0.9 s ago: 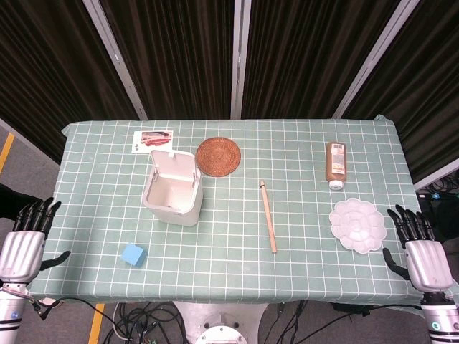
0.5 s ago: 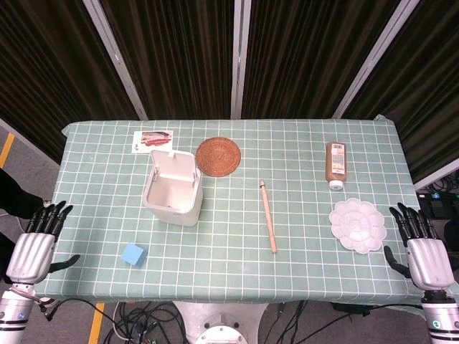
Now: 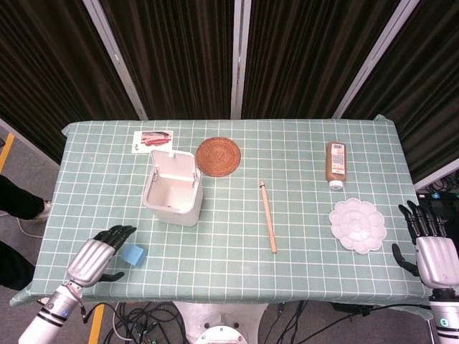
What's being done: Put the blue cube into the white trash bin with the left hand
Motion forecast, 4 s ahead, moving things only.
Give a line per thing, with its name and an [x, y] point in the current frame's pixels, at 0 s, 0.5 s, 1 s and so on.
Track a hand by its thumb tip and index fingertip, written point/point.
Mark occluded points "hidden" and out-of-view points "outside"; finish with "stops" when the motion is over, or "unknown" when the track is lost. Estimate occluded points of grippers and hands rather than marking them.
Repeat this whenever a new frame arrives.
blue cube: [134, 255] [136, 257] [136, 256] [128, 252] [94, 210] [154, 195] [174, 190] [172, 201] [179, 207]
left robot hand: [123, 274]/[136, 229] [137, 272]/[153, 234] [140, 268]/[146, 246] [136, 262]/[138, 244] [105, 220]/[101, 201] [162, 206]/[164, 186] [180, 203]/[187, 179] [159, 205]/[174, 167] [100, 229]/[100, 188]

